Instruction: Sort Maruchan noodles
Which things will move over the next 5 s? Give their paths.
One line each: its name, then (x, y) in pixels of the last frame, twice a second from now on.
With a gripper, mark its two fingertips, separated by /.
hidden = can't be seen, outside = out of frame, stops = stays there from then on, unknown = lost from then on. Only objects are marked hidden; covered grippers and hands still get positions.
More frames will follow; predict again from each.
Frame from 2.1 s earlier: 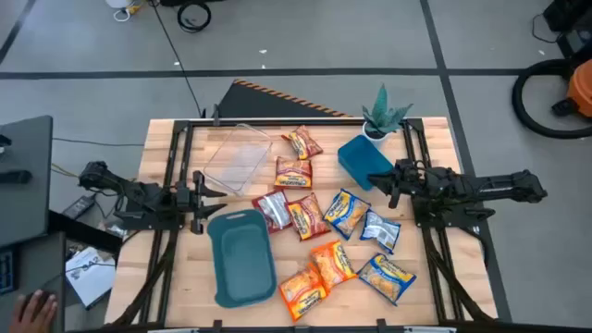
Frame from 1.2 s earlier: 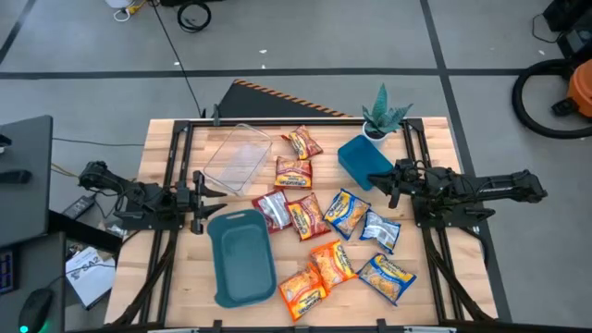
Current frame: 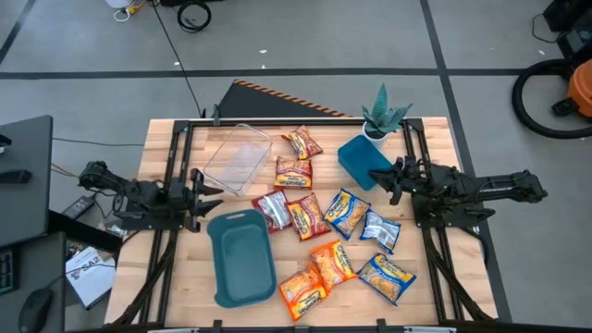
blue and yellow noodle packet: (347, 214) (347, 214) (347, 214) (347, 214) (347, 214) (347, 214) (347, 213) (348, 193) (349, 162) (356, 149) (364, 160)
robot's left gripper: (223, 191)/(223, 200) (221, 183)/(221, 191) (218, 172)/(219, 178) (218, 177)/(219, 184) (215, 169)/(217, 181) stops
robot's right gripper: (369, 172)/(369, 170) (370, 168)/(370, 166) (351, 180)/(351, 177) (341, 191)/(342, 184) (342, 198)/(344, 187) (343, 198)/(344, 190) (342, 193)/(342, 193) (342, 185)/(342, 185) (352, 152)/(352, 152) (364, 137)/(364, 137) (365, 155)/(365, 154)

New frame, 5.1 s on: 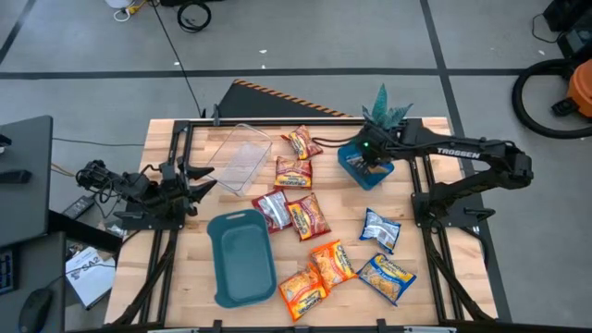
robot's right gripper: (364, 159)/(364, 158) (372, 172)/(374, 169) (373, 177)/(376, 163) (381, 168)/(380, 158) (364, 159)/(363, 150) (362, 148)/(363, 139) (358, 161)/(359, 153) (350, 163)/(350, 156) (360, 177)/(361, 169) (354, 203)/(355, 195) (359, 227)/(362, 214)

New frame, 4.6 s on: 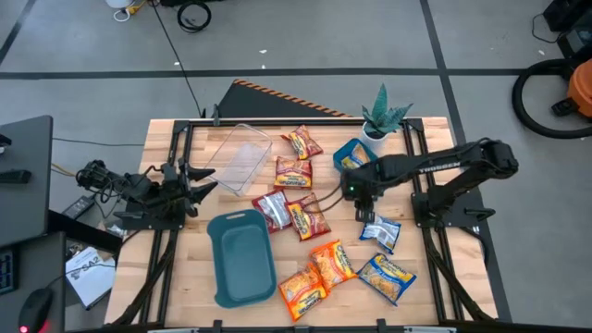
blue and white noodle packet: (380, 230) (380, 230) (380, 230) (386, 226) (384, 212) (376, 192) (369, 172) (367, 168) stops
robot's right gripper: (356, 209)/(357, 201) (363, 228)/(367, 214) (368, 230)/(372, 218) (371, 221)/(372, 216) (378, 210)/(378, 210) (371, 174)/(371, 174) (366, 156)/(367, 156) (358, 160)/(360, 155) (363, 163)/(369, 153) (366, 176)/(372, 167) (359, 180)/(364, 171)

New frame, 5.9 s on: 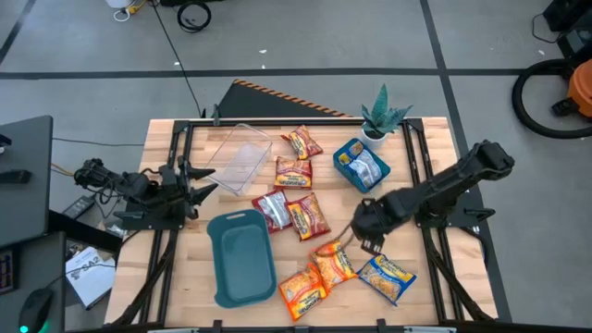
blue and yellow noodle packet: (387, 278) (387, 278) (387, 278) (387, 277) (384, 268) (378, 241) (373, 200) (372, 170) (367, 166) stops
robot's right gripper: (372, 240)/(377, 228) (375, 252)/(378, 241) (379, 258)/(382, 246) (381, 257)/(383, 248) (382, 247)/(382, 247) (381, 218)/(381, 218) (383, 184)/(383, 184) (382, 153)/(382, 153) (373, 155)/(373, 155) (361, 155)/(361, 154) (355, 155)/(357, 150)

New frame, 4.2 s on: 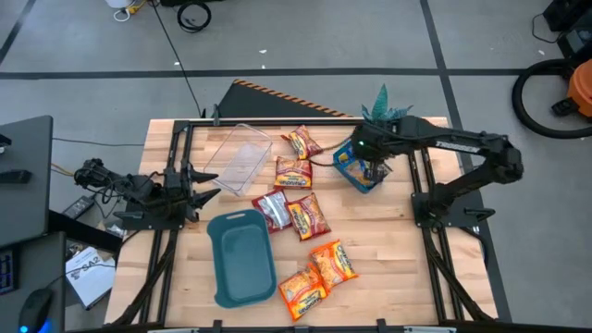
robot's left gripper: (219, 176)/(221, 189) (219, 177)/(221, 190) (219, 177)/(221, 190) (214, 162)/(219, 173) (226, 167)/(231, 176) (249, 178)/(253, 186) (271, 181)/(272, 191) (292, 196)/(289, 206) (298, 215)/(292, 223) (298, 217)/(291, 224) (296, 206)/(290, 214)
robot's right gripper: (366, 154)/(367, 154) (359, 155)/(360, 151) (358, 154)/(359, 149) (358, 144)/(361, 136) (343, 158)/(348, 144) (335, 184)/(337, 169) (332, 208)/(335, 193) (347, 212)/(352, 197) stops

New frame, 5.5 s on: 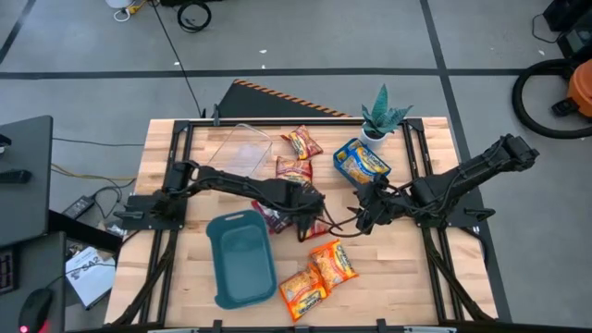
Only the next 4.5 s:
red and yellow noodle packet: (308, 216) (306, 216) (307, 213) (307, 209) (285, 171) (263, 145) (246, 136) (237, 143) (235, 156) (240, 170)
robot's left gripper: (303, 208)/(295, 215) (298, 213)/(289, 218) (297, 214)/(294, 215) (299, 205)/(299, 205) (285, 166)/(285, 166) (256, 142)/(256, 142) (240, 131)/(240, 131) (227, 147)/(227, 147) (228, 152)/(228, 152) (240, 150)/(243, 156)
robot's right gripper: (348, 208)/(354, 194) (347, 207)/(353, 193) (346, 207)/(352, 193) (347, 206)/(352, 193) (346, 186)/(353, 173) (333, 178)/(339, 163) stops

